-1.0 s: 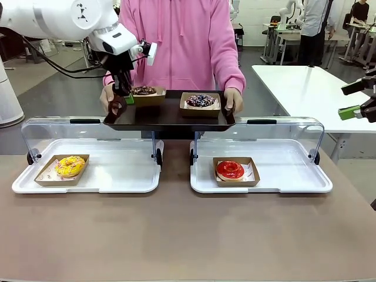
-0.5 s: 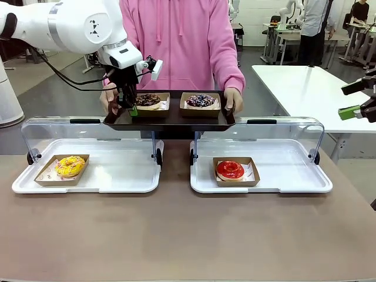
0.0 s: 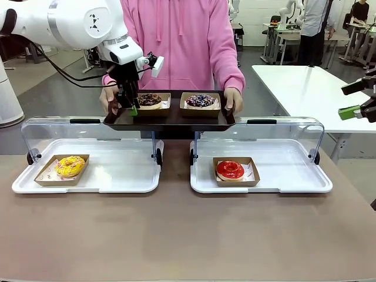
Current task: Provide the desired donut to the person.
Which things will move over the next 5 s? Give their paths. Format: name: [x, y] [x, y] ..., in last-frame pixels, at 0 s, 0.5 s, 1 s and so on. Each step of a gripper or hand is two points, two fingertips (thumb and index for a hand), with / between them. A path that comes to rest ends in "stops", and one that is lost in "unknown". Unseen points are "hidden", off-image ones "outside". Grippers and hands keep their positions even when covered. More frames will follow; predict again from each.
chocolate donut in paper box: [152, 105] [151, 103] [152, 100] [158, 95] [199, 89] [262, 88] [309, 99] [321, 106] stops
dark donut with pastel sprinkles in paper box: [200, 105] [200, 103] [200, 100] [201, 92] [227, 84] [267, 78] [290, 83] hidden [305, 96] stops
dark serving tray: [170, 110] [169, 109] [171, 106] [177, 98] [214, 92] [269, 88] [306, 96] [315, 104] stops
hand on the left: [111, 100]/[108, 112] [110, 99]/[108, 111] [114, 98]/[112, 109] [126, 96]/[125, 105] [179, 96]/[178, 103] [260, 99]/[257, 103] [322, 108]/[318, 112] [336, 112]/[332, 117] [338, 114]/[334, 119] [271, 117]/[274, 130] [255, 118]/[260, 131]
hand on the right: [229, 108]/[236, 112] [227, 107]/[235, 111] [226, 102]/[233, 107] [225, 91]/[231, 98] [245, 80]/[250, 86] [274, 71]/[276, 74] [285, 73]/[281, 76] outside [300, 78]/[294, 80] outside outside
robot's left gripper: [132, 116]/[137, 104] [129, 114]/[136, 101] [128, 114]/[136, 100] [128, 115]/[136, 101] [128, 115]/[136, 101] [120, 109]/[128, 96] [43, 116]/[56, 101] [4, 140]/[18, 117] outside/[7, 122] outside outside

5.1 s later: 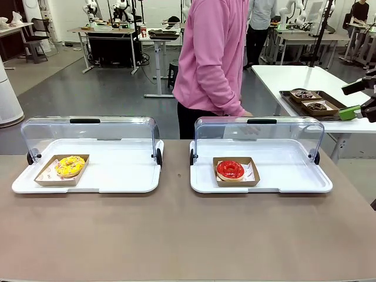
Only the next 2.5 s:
hand on the left: [254, 118]/[259, 130] [233, 136]/[230, 147] [226, 140]/[222, 150] [227, 140]/[223, 151] stops

